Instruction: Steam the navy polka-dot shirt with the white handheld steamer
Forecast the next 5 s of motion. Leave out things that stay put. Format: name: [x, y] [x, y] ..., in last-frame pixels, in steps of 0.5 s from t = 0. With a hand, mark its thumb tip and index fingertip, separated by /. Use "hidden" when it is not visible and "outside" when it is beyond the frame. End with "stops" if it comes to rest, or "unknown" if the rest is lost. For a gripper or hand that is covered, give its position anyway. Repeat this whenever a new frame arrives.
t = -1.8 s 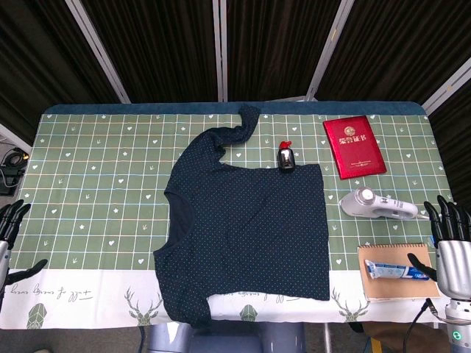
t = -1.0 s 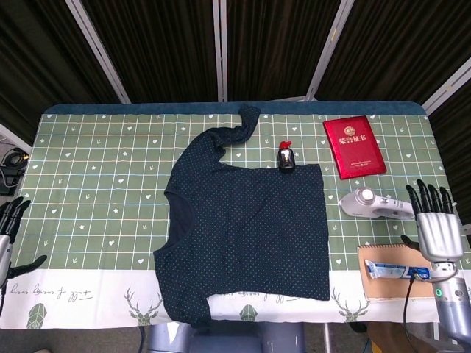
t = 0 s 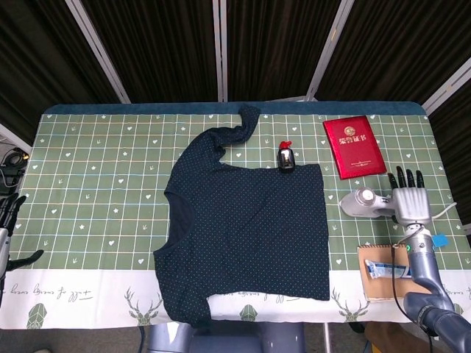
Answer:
white handheld steamer: [375, 204] [375, 204] [375, 204] [375, 204] [372, 200] [336, 203] [275, 220] [255, 238] [264, 238] [294, 229] [296, 231]
right robot hand: [392, 216]/[389, 174] [389, 213]/[389, 172] [386, 211]/[384, 180] [383, 209]/[379, 187] [378, 206]/[374, 189] [344, 206]/[337, 189] [283, 219]/[268, 204] [262, 235]/[245, 223] [273, 235]/[255, 222] [304, 227]/[287, 214] [305, 230]/[289, 217]

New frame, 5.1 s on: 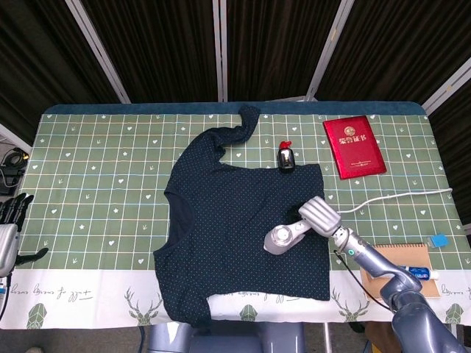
white handheld steamer: [294, 232] [272, 245] [266, 247] [292, 232] [314, 222] [294, 242] [278, 260] [302, 247] [311, 249] [304, 268] [323, 250]
right robot hand: [304, 231]/[288, 218] [281, 242]/[264, 230] [275, 244]/[258, 233] [302, 232]/[286, 217] [325, 224]/[309, 207] [303, 239]/[286, 225] [288, 255]/[269, 244] [312, 245]/[294, 231] [321, 247]/[303, 233] [313, 263]/[294, 250] [334, 249]/[316, 233]

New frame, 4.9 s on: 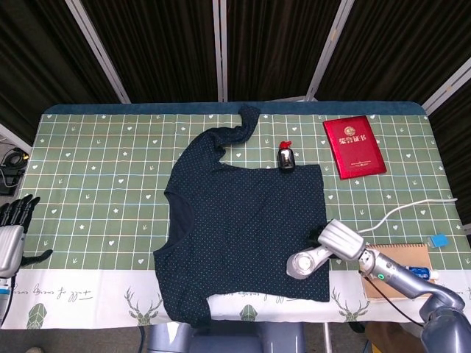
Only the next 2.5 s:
white handheld steamer: [316, 255] [347, 227] [368, 209] [377, 202] [373, 210] [372, 213]
right robot hand: [327, 254]/[309, 238] [358, 229]/[341, 213] [376, 212]/[366, 195] [383, 206]/[376, 184] [378, 216]/[369, 180] [378, 223]/[366, 176]

